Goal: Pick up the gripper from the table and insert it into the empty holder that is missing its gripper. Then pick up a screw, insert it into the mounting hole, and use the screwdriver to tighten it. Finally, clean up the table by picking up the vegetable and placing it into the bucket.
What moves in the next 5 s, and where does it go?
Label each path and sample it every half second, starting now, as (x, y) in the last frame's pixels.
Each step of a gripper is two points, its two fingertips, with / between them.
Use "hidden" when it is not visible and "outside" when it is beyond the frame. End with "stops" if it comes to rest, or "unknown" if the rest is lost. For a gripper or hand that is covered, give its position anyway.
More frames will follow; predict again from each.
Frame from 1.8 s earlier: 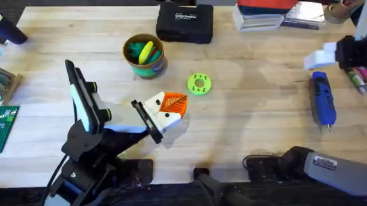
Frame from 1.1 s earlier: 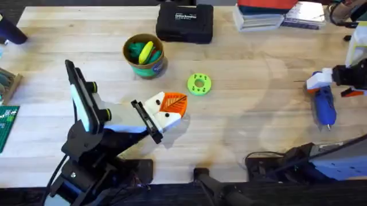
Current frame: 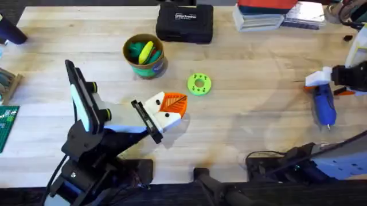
blue cordless screwdriver: (323, 100) (323, 100) (323, 100) (322, 100) (322, 100) (344, 84) (346, 48) (310, 26) (262, 15) (204, 8) (191, 12)
right gripper: (304, 89)/(334, 94) (308, 90)/(333, 94) (306, 89)/(332, 91) (308, 87)/(331, 91) (310, 87)/(330, 92) (337, 69)/(356, 75) (340, 31)/(360, 38) (308, 9)/(323, 13) (259, 2)/(272, 3) (197, 0)/(208, 0) (181, 4)/(191, 1)

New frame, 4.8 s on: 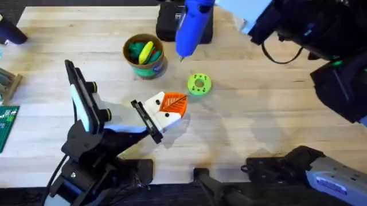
blue cordless screwdriver: (198, 6) (180, 20) (161, 33) (153, 40) (151, 42) (151, 44) (150, 45) (149, 41) (153, 30) (193, 32) hidden
right gripper: (190, 0)/(200, 0) (168, 11)/(178, 3) (147, 22)/(156, 6) (137, 29)/(146, 9) (135, 32)/(144, 13) (135, 34)/(143, 15) (135, 37)/(143, 17) (133, 33)/(142, 11) (138, 17)/(148, 3) (179, 24)/(192, 9) (220, 55)/(228, 39)

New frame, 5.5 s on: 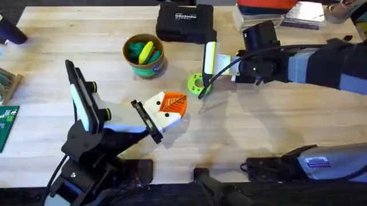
green toy vegetable: hidden hidden hidden hidden hidden (126, 117) (126, 119) (125, 120) (125, 75) (133, 50) (136, 53)
left gripper: (186, 94)/(187, 97) (186, 94)/(187, 97) (176, 85)/(198, 109) (165, 91)/(166, 111) (154, 96)/(134, 113) (145, 102)/(115, 116) (138, 109)/(117, 119) (132, 115)/(119, 123) (130, 69)/(119, 77) (141, 40)/(122, 55) (151, 39)/(119, 64)
right gripper: (232, 75)/(236, 60) (230, 86)/(240, 50) (220, 63)/(241, 35) (217, 63)/(239, 35) (214, 62)/(236, 35) stops

